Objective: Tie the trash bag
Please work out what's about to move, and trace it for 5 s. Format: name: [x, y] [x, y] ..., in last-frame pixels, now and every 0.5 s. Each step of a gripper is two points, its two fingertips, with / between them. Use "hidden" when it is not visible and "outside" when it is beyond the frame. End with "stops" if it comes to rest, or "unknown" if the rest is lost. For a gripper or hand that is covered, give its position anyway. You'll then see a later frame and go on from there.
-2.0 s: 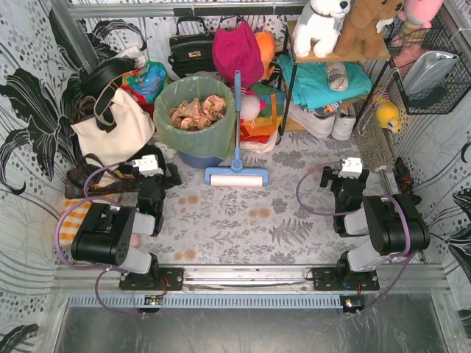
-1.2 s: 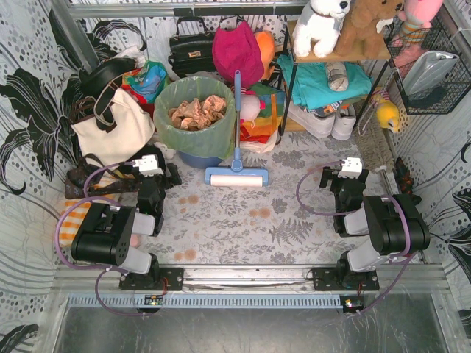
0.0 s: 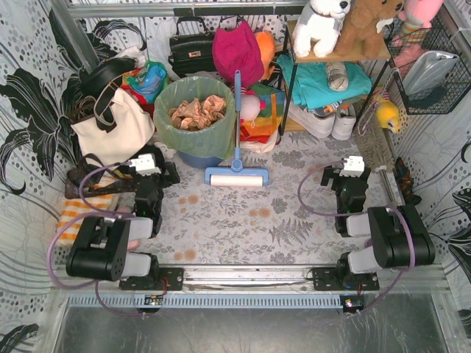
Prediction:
blue lint roller mop: [237, 143] [237, 143] [237, 143] [237, 143] [237, 143] [236, 143] [241, 143] [270, 135] [310, 131] [321, 128] [330, 126]
robot's left gripper: [149, 165]/[173, 161] [137, 156]/[161, 148] [131, 149]/[156, 139] [136, 151]/[162, 142] [139, 157]/[164, 147] [138, 158]/[164, 148] [138, 158]/[164, 149] [139, 160]/[164, 151] [140, 161]/[165, 152] stops
robot's right gripper: [329, 167]/[354, 168] [324, 151]/[350, 150] [301, 142]/[321, 145] [250, 160]/[264, 157] [232, 150]/[241, 148] [232, 152]/[236, 151] [237, 154]/[241, 154] [267, 150]/[272, 148] [311, 146]/[315, 145] [317, 138]/[321, 138] [318, 126]/[334, 124]

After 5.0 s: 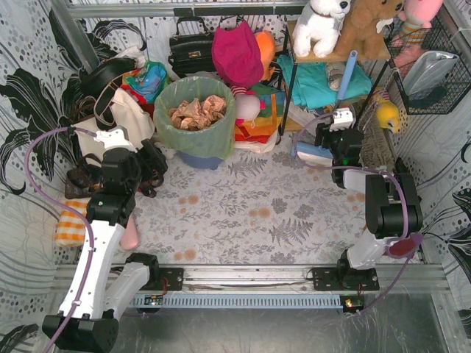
blue trash bin: [195, 124] [195, 124] [195, 124] [195, 124] [195, 124] [197, 124] [203, 127] [217, 140] [241, 153] [252, 186] [252, 201]
green trash bag with crumpled paper: [194, 118] [194, 118] [194, 118] [194, 118] [195, 118] [197, 118] [203, 124] [217, 139] [241, 153] [253, 187] [253, 201]
robot's left gripper: [138, 165]/[164, 156] [139, 160]/[164, 150] [138, 139]/[163, 126] [146, 124]/[163, 115] [150, 123]/[163, 117] [159, 117]/[159, 117] [169, 131]/[169, 131] [183, 148]/[183, 148] [206, 164]/[206, 164] [212, 201]/[212, 201] [212, 216]/[213, 216]
robot's right gripper: [318, 126]/[334, 124] [324, 122]/[347, 121] [258, 109]/[278, 109] [231, 107]/[246, 110] [223, 100]/[234, 103] [228, 101]/[229, 101] [238, 117]/[239, 117] [254, 135]/[254, 135] [281, 153]/[282, 153] [292, 194]/[292, 194] [290, 206]/[291, 206]

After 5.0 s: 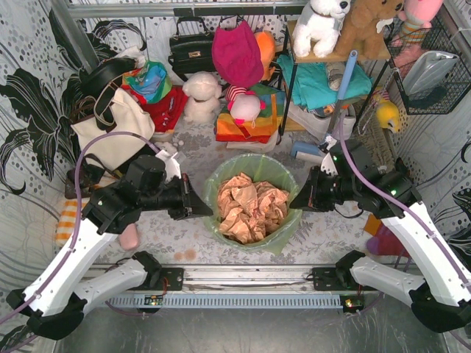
blue trash bin: [252, 201] [252, 190] [250, 187] [249, 186] [250, 190] [252, 197] [251, 197] [245, 192] [245, 191] [246, 192] [244, 196]
green trash bag with crumpled paper: [253, 202] [252, 188] [251, 184] [250, 183] [251, 189] [253, 198] [251, 198] [245, 191] [245, 189] [248, 190] [245, 193]
robot's left gripper: [213, 216]/[213, 215] [214, 202]/[224, 201] [203, 174]/[216, 174] [200, 187]/[213, 186] [208, 189]/[212, 188] [210, 184]/[212, 184] [206, 192]/[212, 192] [202, 204]/[215, 204] [192, 174]/[209, 174] [199, 175]/[207, 176] [198, 189]/[208, 189]
robot's right gripper: [290, 206]/[291, 206] [282, 190]/[289, 192] [287, 163]/[300, 164] [280, 157]/[291, 155] [282, 159]/[287, 158] [291, 174]/[291, 174] [283, 168]/[284, 168] [262, 153]/[270, 151] [281, 155]/[295, 154] [281, 182]/[286, 183] [277, 174]/[284, 174]

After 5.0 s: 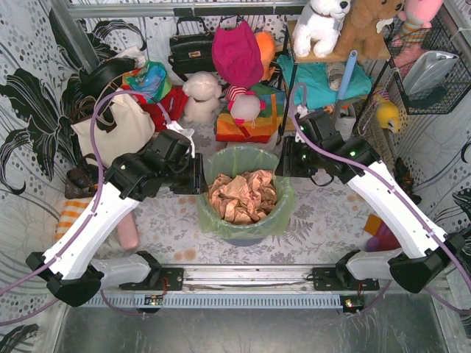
robot's left gripper: [196, 189]/[208, 190] [192, 182]/[204, 182] [196, 185]/[200, 185] [196, 187]/[200, 187] [195, 188]/[201, 188] [158, 186]/[175, 181] [180, 216]/[194, 210] [198, 225]/[209, 219] [206, 231]/[214, 227] [209, 223]/[209, 223] [199, 217]/[199, 217]
robot's right gripper: [276, 172]/[285, 173] [306, 162]/[322, 164] [294, 210]/[308, 212] [278, 217]/[287, 221] [276, 224]/[281, 226] [280, 224]/[280, 224] [280, 220]/[280, 220] [280, 220]/[280, 220] [279, 220]/[279, 220] [280, 218]/[280, 218] [286, 215]/[286, 215]

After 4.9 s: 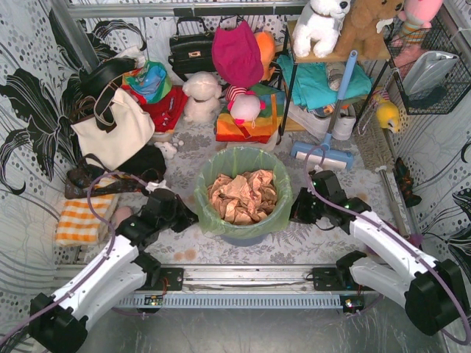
blue trash bin: [244, 196] [244, 196] [244, 198] [242, 198] [242, 201] [243, 198] [249, 186] [248, 192] [244, 195] [240, 198] [241, 192]
green trash bag with crumpled paper: [244, 193] [243, 193] [242, 193] [241, 194] [240, 196] [241, 190] [246, 180] [248, 184] [245, 187] [242, 189] [244, 184]
robot's left gripper: [201, 219]/[201, 219] [195, 209]/[195, 209] [192, 201]/[192, 201] [194, 203]/[194, 203] [196, 194]/[196, 194] [203, 182]/[203, 182] [211, 169]/[211, 169] [211, 178]/[211, 178] [210, 181]/[210, 181] [208, 173]/[208, 173] [207, 168]/[207, 168]
robot's right gripper: [284, 217]/[284, 217] [291, 207]/[291, 207] [292, 200]/[292, 200] [289, 193]/[289, 193] [285, 185]/[285, 185] [279, 170]/[279, 170] [280, 165]/[280, 165] [283, 187]/[283, 187] [269, 193]/[269, 193] [278, 176]/[278, 176] [286, 170]/[286, 170]

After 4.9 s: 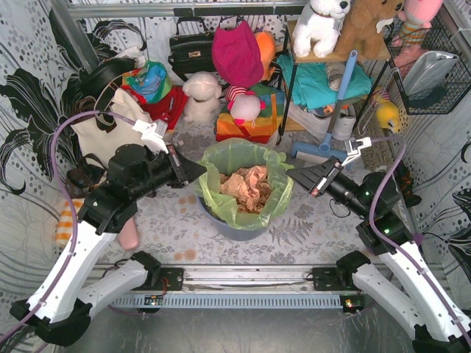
green trash bag with crumpled paper: [244, 185] [245, 181] [246, 186] [247, 186] [248, 184] [248, 182] [247, 181] [246, 180] [248, 181] [245, 179] [240, 171]
robot's left gripper: [206, 169]/[206, 169] [219, 166]/[219, 166] [225, 170]/[225, 170] [225, 170]/[225, 170] [221, 161]/[221, 161] [218, 148]/[218, 148] [225, 131]/[225, 131] [229, 137]/[229, 137] [224, 166]/[224, 166] [205, 129]/[205, 129] [176, 111]/[185, 126]
robot's right gripper: [286, 170]/[286, 170] [284, 171]/[284, 171] [273, 190]/[273, 190] [270, 166]/[270, 166] [289, 149]/[289, 149] [292, 150]/[292, 150] [284, 132]/[284, 132] [270, 132]/[270, 132] [276, 160]/[276, 160] [287, 119]/[287, 119] [280, 99]/[284, 92]

